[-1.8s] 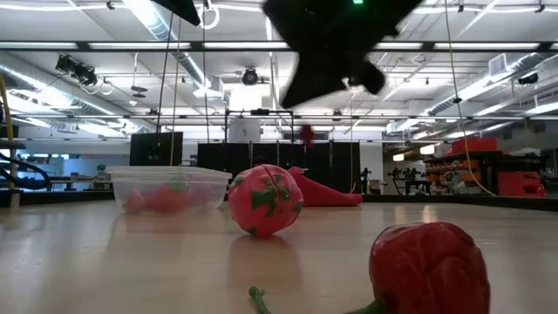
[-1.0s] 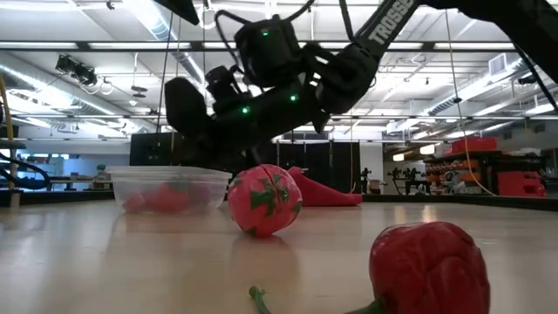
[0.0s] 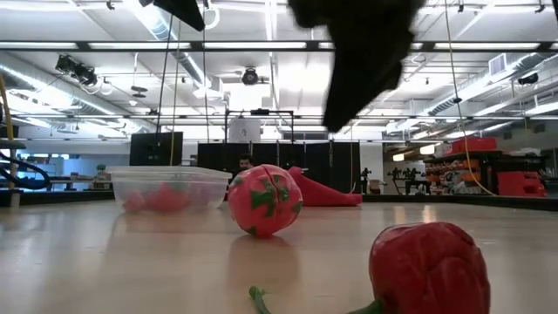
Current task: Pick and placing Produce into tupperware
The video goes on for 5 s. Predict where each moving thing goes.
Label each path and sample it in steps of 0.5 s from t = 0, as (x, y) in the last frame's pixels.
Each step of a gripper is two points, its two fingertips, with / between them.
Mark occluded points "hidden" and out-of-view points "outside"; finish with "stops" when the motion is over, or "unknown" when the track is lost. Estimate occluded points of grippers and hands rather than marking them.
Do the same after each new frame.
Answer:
red cherry with stem: (428, 275) (428, 275) (428, 275) (428, 275) (429, 275) (434, 277) (439, 279) hidden hidden (291, 63) (199, 63)
robot's left gripper: (202, 31)/(203, 31) (209, 14)/(208, 12) (229, 91)/(220, 72) (229, 85)/(221, 48) (202, 241)/(164, 240) (332, 174)/(343, 141) (414, 240)/(471, 228) (413, 288)/(498, 295) (415, 289)/(471, 295) (366, 64)/(384, 19) (191, 68)/(196, 65)
robot's right gripper: (320, 129)/(323, 134) (428, 70)/(419, 81) (430, 69)/(422, 79) (403, 64)/(402, 73) (379, 58)/(383, 68) (381, 56)/(385, 65) (386, 57)/(388, 65) (386, 57)/(388, 65) (386, 57)/(388, 65) (392, 59)/(393, 68) (465, 44)/(456, 60)

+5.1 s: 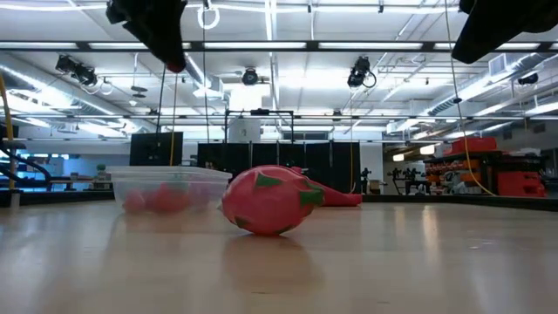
red cherry with stem: (176, 63) (182, 116) hidden hidden hidden hidden hidden hidden hidden hidden hidden
robot's left gripper: (176, 69)/(182, 68) (181, 120)/(188, 121) (166, 174)/(174, 174) (171, 172)/(183, 172) (229, 123)/(239, 112) (218, 107)/(220, 96) (221, 99)/(223, 86) (237, 79)/(214, 54) (278, 125)/(258, 123) (280, 157)/(263, 156) (287, 191)/(275, 199)
robot's right gripper: (470, 41)/(460, 57) (479, 24)/(469, 44) (533, 1)/(510, 28) (512, 11)/(494, 34) (498, 12)/(483, 34) (498, 12)/(483, 34) (489, 12)/(475, 33) (469, 21)/(460, 39) (457, 29)/(450, 45) stops

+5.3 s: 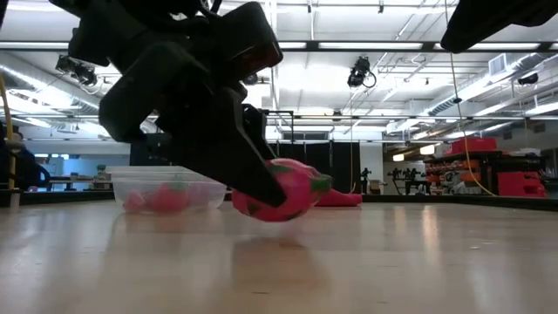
pink and green dragon fruit: (278, 190) (223, 167) (169, 144) (166, 169) (170, 174) (183, 179) stops
robot's left gripper: (289, 192)/(281, 199) (273, 153)/(278, 154) (169, 133)/(179, 136) (166, 170)/(181, 174) (184, 160)/(201, 159) (186, 55)/(184, 29) (135, 38)/(137, 26) (111, 11)/outside outside outside outside
robot's right gripper: (454, 30)/(447, 46) (455, 30)/(447, 46) (456, 22)/(448, 40) (450, 19)/(443, 37) (450, 19)/(443, 37) (477, 15)/(465, 37) (416, 45)/(405, 54) outside outside/(455, 9) outside (423, 7)/(415, 18)

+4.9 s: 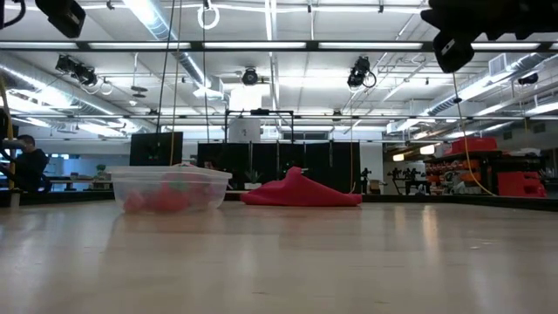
robot's left gripper: outside outside (120, 7)/outside (130, 47)/(109, 19) (130, 50)/(111, 24) (130, 53)/(111, 28) (130, 53)/(111, 29) (129, 61)/(111, 37) (128, 73)/(110, 53) (120, 71)/(96, 50) (121, 73)/(97, 55)
robot's right gripper: (428, 1)/(420, 13) (408, 19)/(402, 27) (387, 36)/(382, 44) (377, 48)/(372, 55) (404, 38)/(397, 47) (436, 44)/(428, 53) (426, 69)/(421, 77) (417, 132)/(419, 137) stops

